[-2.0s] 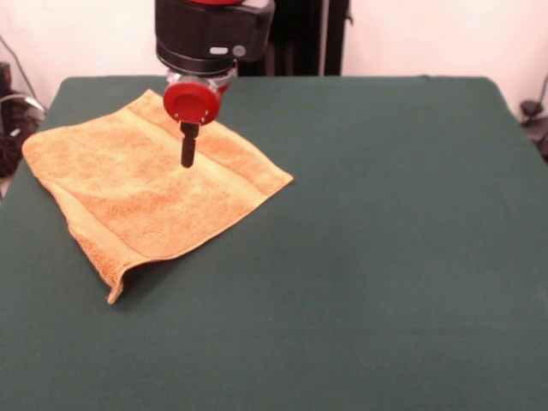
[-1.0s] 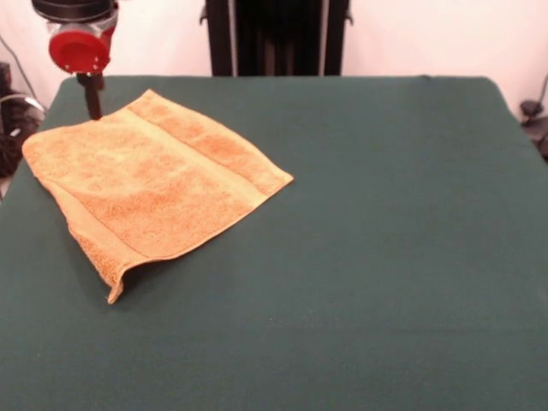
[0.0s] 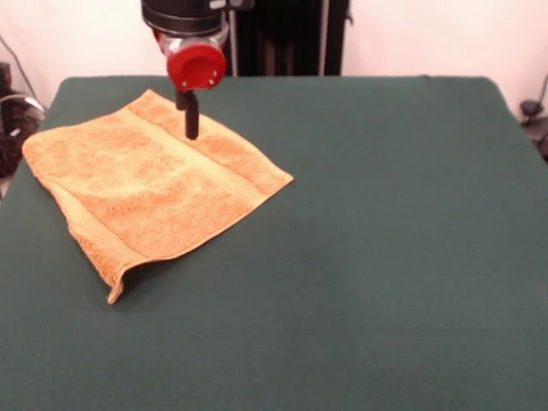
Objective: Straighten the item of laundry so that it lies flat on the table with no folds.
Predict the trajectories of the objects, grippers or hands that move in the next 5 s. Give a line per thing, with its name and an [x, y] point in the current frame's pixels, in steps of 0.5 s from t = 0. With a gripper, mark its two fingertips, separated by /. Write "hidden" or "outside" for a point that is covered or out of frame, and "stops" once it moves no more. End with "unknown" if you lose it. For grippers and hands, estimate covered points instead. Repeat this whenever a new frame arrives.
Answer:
gripper: [186, 132]/[179, 111] [195, 168]/[187, 147] [244, 210]/[236, 189] [321, 203]/[311, 182] [307, 187]/[300, 166] [280, 179]/[275, 157] [288, 182]/[283, 160] [297, 185]/[291, 163] [276, 181]/[272, 159] [242, 172]/[241, 150] [247, 174]/[246, 152]

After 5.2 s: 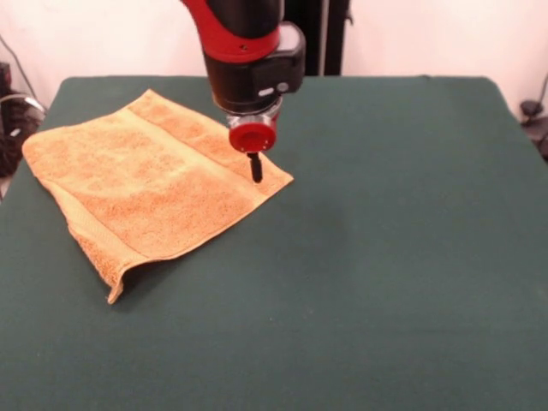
orange towel: [147, 182] [147, 182] [147, 182] [148, 182] [150, 182] [159, 180] [188, 177] [208, 176] [223, 177] [259, 172] [298, 165]
gripper: [255, 177]/[254, 155] [269, 187]/[268, 165] [269, 192]/[269, 171] [269, 191]/[269, 188] [269, 191]/[269, 191] [280, 179]/[280, 179] [304, 141]/[304, 141] [323, 151]/[323, 151] [339, 172]/[339, 172] [372, 160]/[372, 160] [408, 144]/[408, 144]

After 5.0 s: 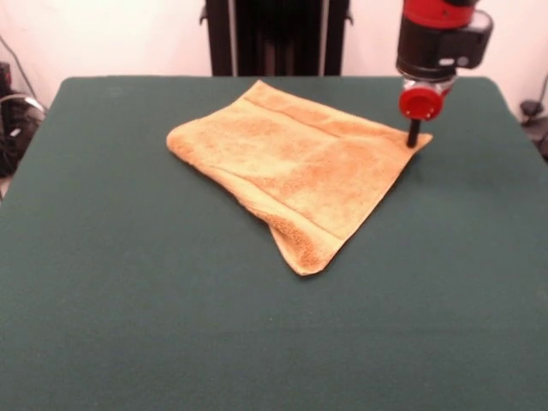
orange towel: [298, 165] [313, 163] [320, 163] [321, 163] [320, 163] [273, 167] [217, 165] [195, 163] stops
gripper: [408, 144]/[408, 144] [420, 145]/[420, 145] [429, 151]/[431, 145] [432, 157]/[439, 142] [426, 161]/[434, 146] [369, 173]/[376, 154] [206, 179]/[205, 159] [46, 160]/[37, 139] [1, 160]/outside [25, 174]/[13, 155] [94, 171]/[83, 153]

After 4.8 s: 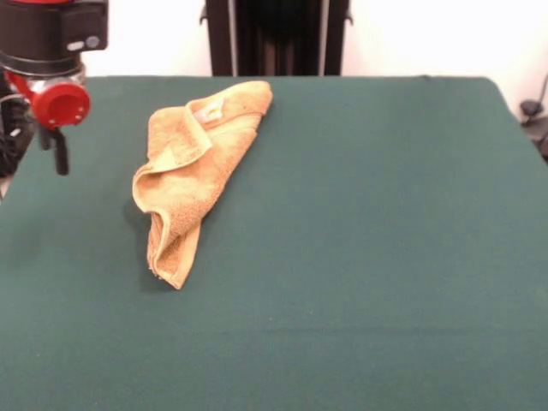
orange towel: [195, 163] [195, 163] [195, 163] [195, 163] [195, 163] [195, 163] [195, 163] [195, 163] [196, 163] [202, 168] [209, 172]
gripper: [60, 174]/[47, 155] [145, 166]/[135, 149] [163, 153]/[154, 136] [146, 144]/[140, 126] [140, 114]/[136, 97] [155, 113]/[151, 96] [191, 116]/[187, 98] [185, 128]/[182, 110] [173, 160]/[172, 142] [193, 178]/[194, 160] [222, 185]/[223, 166]

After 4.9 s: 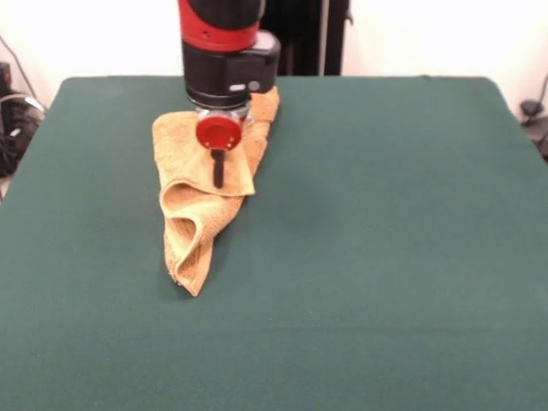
orange towel: [209, 172] [209, 173] [209, 173] [207, 174] [206, 176] [207, 181] [216, 194] [226, 202] [232, 208] [235, 213] [244, 218]
gripper: [215, 184]/[217, 165] [236, 177]/[236, 177] [243, 179]/[243, 179] [224, 195]/[225, 176] [214, 209]/[218, 189] [218, 200]/[218, 199] [223, 213]/[224, 212] [263, 224]/[263, 223] [268, 240]/[269, 240] [272, 262]/[273, 261] [309, 269]/[310, 269]

